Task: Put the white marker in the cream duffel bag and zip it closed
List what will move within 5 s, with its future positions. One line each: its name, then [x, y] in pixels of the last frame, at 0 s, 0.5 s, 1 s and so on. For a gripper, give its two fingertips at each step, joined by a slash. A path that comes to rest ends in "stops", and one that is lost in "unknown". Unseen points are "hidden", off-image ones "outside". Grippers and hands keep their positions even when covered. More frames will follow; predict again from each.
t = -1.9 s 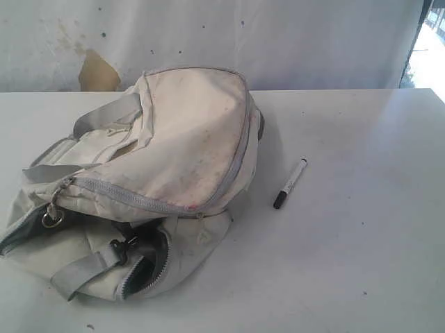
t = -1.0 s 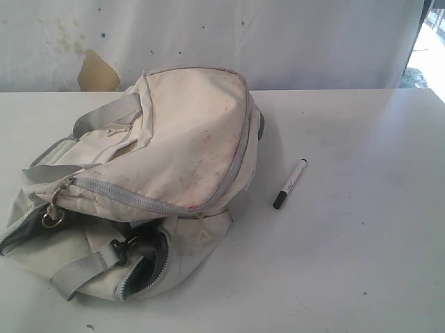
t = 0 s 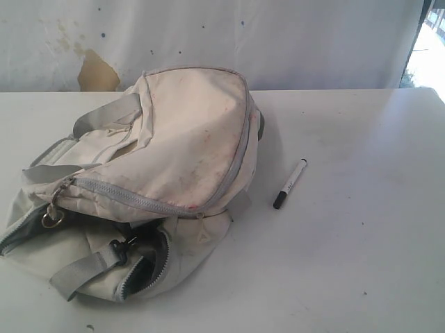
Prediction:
robot's left gripper: outside outside outside outside/[4, 143] [33, 161]/[67, 149] [75, 187]/[108, 173] [108, 163]/[108, 162] [90, 142]/[90, 141] stops
robot's right gripper: outside outside [418, 71]/[421, 70] [348, 100]/[367, 95] [345, 100]/[364, 96] [344, 100]/[363, 96] [341, 103]/[357, 101] [269, 149]/[269, 149] [104, 184]/[140, 178] [49, 193]/[86, 194] [19, 177]/[57, 180]

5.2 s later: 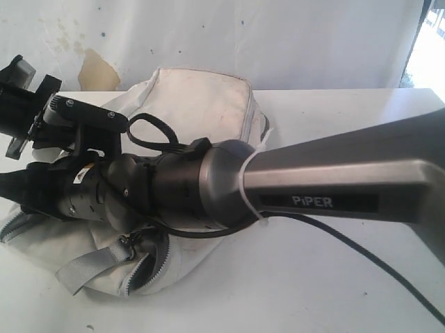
robot's left gripper: [90, 141]/[91, 140] [89, 143]/[89, 143] [89, 143]/[89, 143] [87, 149]/[87, 148] [84, 153]/[85, 153] [82, 155]/[83, 155] [76, 165]/[76, 165] [67, 151]/[68, 151] [50, 140]/[63, 135] [104, 138]/[113, 141] [131, 165]/[142, 186]
robot's right gripper: [24, 187]/[61, 190] [32, 187]/[68, 188] [51, 187]/[61, 186] [71, 220]/[71, 220] [99, 223]/[100, 223] [157, 213]/[158, 213] [241, 193]/[241, 193] [245, 188]/[246, 188] [252, 187]/[252, 187] [238, 181]/[238, 181] [224, 165]/[224, 165]

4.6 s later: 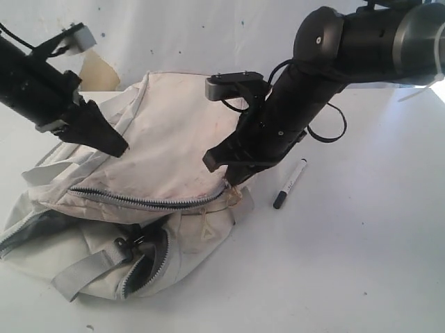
robot's left gripper: [114, 144]/[122, 149] [135, 172]/[145, 197] [149, 176]/[157, 206] [163, 184]/[170, 217] [164, 198]/[165, 200] [141, 186]/[142, 188] [139, 187]/[140, 188] [139, 187]/[139, 189] [135, 171]/[144, 204] [154, 173]/[167, 205] [160, 177]/[164, 185]
robot's right gripper: [232, 180]/[232, 180] [224, 163]/[224, 162] [224, 163]/[225, 163] [224, 163]/[225, 163] [227, 163]/[227, 163] [239, 141]/[239, 141] [273, 119]/[273, 119] [268, 121]/[282, 119] [276, 135]/[295, 132] [302, 160]/[313, 157] [310, 159]/[322, 157]

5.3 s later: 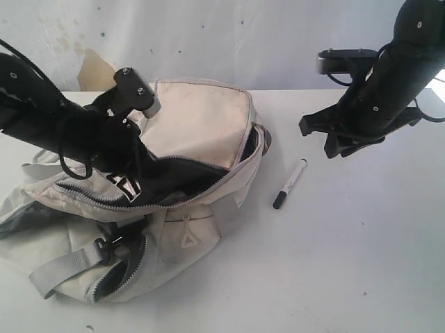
cream duffel bag: [136, 189] [137, 187] [137, 180] [136, 173] stops
white marker with black cap: [290, 184] [290, 184] [290, 184] [290, 184] [290, 184] [290, 184] [289, 184] [303, 182] [302, 156] [245, 144] [211, 145]
robot's left gripper: [162, 168]/[162, 169] [164, 100]/[165, 101] [115, 65]/[116, 65] [106, 56]/[107, 56] stops
robot's right gripper: [326, 154]/[338, 152] [314, 163]/[326, 163] [295, 147]/[309, 150] [281, 156]/[306, 161] [274, 163]/[298, 165] [278, 164]/[301, 164] [281, 174]/[301, 172] [290, 170]/[298, 169] [299, 147]/[307, 147] [227, 124]/[234, 126] [189, 123]/[197, 125]

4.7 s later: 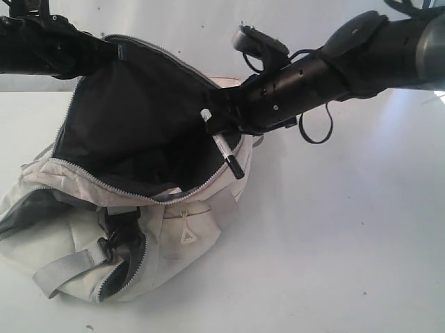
cream duffel bag: [136, 173] [136, 174] [137, 176] [137, 178] [137, 182] [137, 186] stops
white marker with black cap: [222, 144] [204, 147] [187, 168] [180, 182] [180, 182] hidden hidden hidden hidden hidden hidden
robot's left gripper: [107, 57]/[108, 57] [108, 58]/[109, 58] [109, 59]/[110, 59] [107, 68]/[128, 71] [111, 76]/[140, 81] [125, 139]/[145, 154] [74, 135]/[119, 157] [14, 168]/[79, 175] [46, 172]/[102, 165] [53, 180]/[108, 172] [57, 183]/[110, 176]
robot's right gripper: [209, 127]/[217, 129] [184, 125]/[192, 128] [176, 125]/[205, 130] [180, 150]/[210, 151] [228, 163]/[255, 162] [295, 160]/[318, 159] [296, 164]/[318, 162] [292, 148]/[316, 148] [271, 103]/[299, 104] [249, 96]/[274, 98] [239, 105]/[262, 104]

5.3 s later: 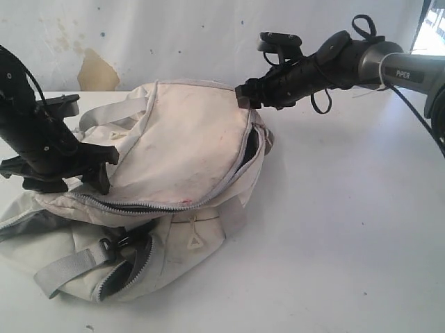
cream duffel bag: [138, 189] [139, 190] [147, 187] [164, 181] [183, 184] [203, 187] [209, 188] [209, 188] [208, 187] [206, 184] [205, 182]
robot's left gripper: [66, 194]/[111, 189] [89, 192]/[90, 192] [94, 157]/[95, 157] [100, 100]/[101, 100] [123, 95]/[123, 95] [131, 104]/[139, 102] [118, 96]/[141, 87] [196, 140]/[219, 135] [242, 180]/[258, 183] [290, 170]/[310, 169] [308, 164]/[328, 164]
robot's right gripper: [239, 103]/[262, 102] [235, 109]/[240, 108] [260, 111]/[262, 111] [291, 123]/[294, 124] [322, 128]/[325, 129] [347, 159]/[350, 160] [341, 162]/[344, 163] [338, 161]/[341, 162] [339, 152]/[342, 153] [332, 138]/[335, 139] [331, 132]/[334, 134]

